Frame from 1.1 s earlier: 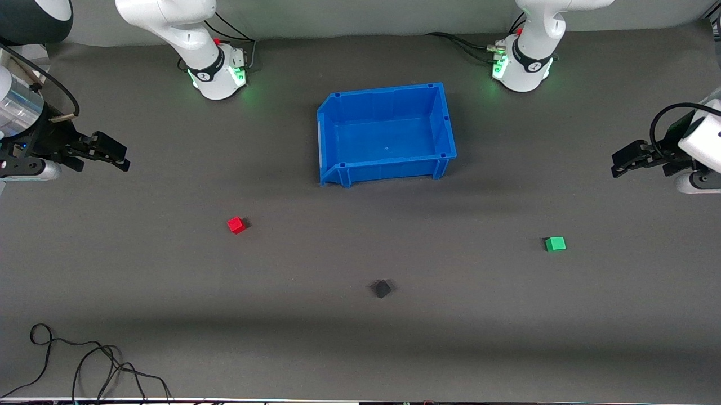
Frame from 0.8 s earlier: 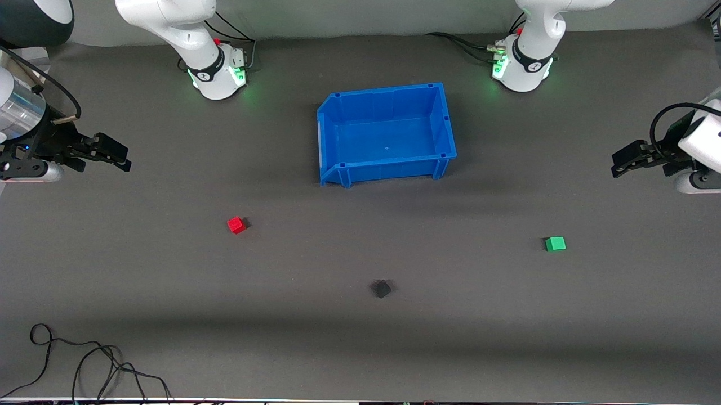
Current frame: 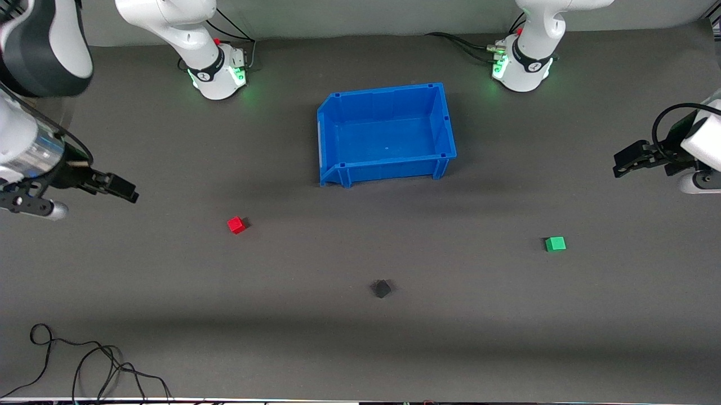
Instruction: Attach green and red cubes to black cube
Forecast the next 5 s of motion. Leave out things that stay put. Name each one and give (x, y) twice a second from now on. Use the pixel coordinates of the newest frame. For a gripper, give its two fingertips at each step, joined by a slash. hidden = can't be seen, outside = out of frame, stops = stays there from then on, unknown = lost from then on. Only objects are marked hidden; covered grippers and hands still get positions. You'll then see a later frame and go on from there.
red cube: (237, 225) (237, 225) (237, 225) (237, 225) (237, 225) (237, 225) (237, 225) (267, 239) (317, 267) (340, 280) (355, 287)
green cube: (555, 244) (555, 244) (555, 244) (555, 244) (555, 244) (555, 244) (555, 244) (555, 244) (556, 251) (528, 259) (492, 266)
robot's left gripper: (617, 173)/(664, 171) (651, 180)/(686, 158) (667, 194)/(668, 154) (641, 219)/(634, 179) (600, 253)/(592, 219) (578, 265)/(568, 234) (566, 259)/(559, 230) (561, 254)/(555, 230) (562, 255)/(559, 244) (524, 266)/(521, 254) (470, 273)/(467, 261)
robot's right gripper: (99, 191)/(135, 199) (142, 184)/(161, 210) (181, 201)/(186, 232) (214, 206)/(225, 233) (226, 208)/(240, 228) (226, 213)/(240, 233) (229, 223)/(236, 233) (262, 236)/(265, 248) (317, 263)/(320, 276) (350, 288)/(353, 300) (361, 292)/(363, 303)

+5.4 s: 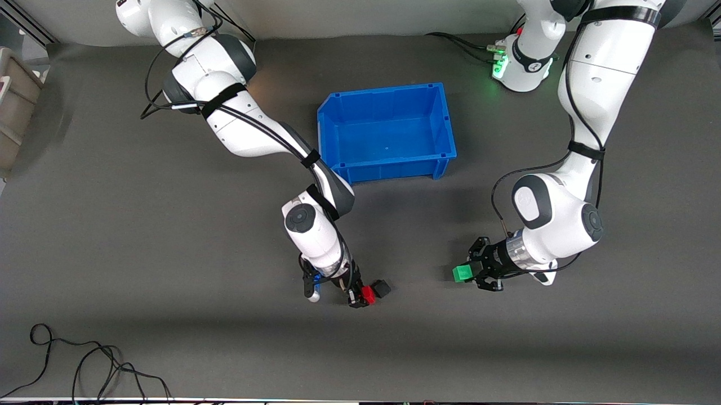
red cube: (367, 294) (375, 290) stops
green cube: (463, 272) (450, 275) (436, 275) (427, 280) (417, 278) (411, 276) stops
black cube: (382, 289) (388, 288) (396, 286) stops
robot's left gripper: (466, 280)/(463, 268) (451, 279)/(446, 267) (438, 280)/(433, 268) (432, 288)/(427, 277) (421, 285)/(417, 273) (415, 283)/(411, 272) (415, 287)/(409, 266) (425, 293)/(416, 264) (471, 294)/(470, 262) (550, 264)/(567, 236) (592, 224)/(621, 207)
robot's right gripper: (364, 294)/(366, 305) (372, 290)/(374, 301) (382, 284)/(384, 295) (382, 283)/(383, 294) (382, 283)/(383, 294) (382, 279)/(383, 294) (377, 262)/(379, 290) (354, 260)/(357, 290) (291, 233)/(295, 265) (204, 204)/(225, 230) (135, 185)/(169, 198)

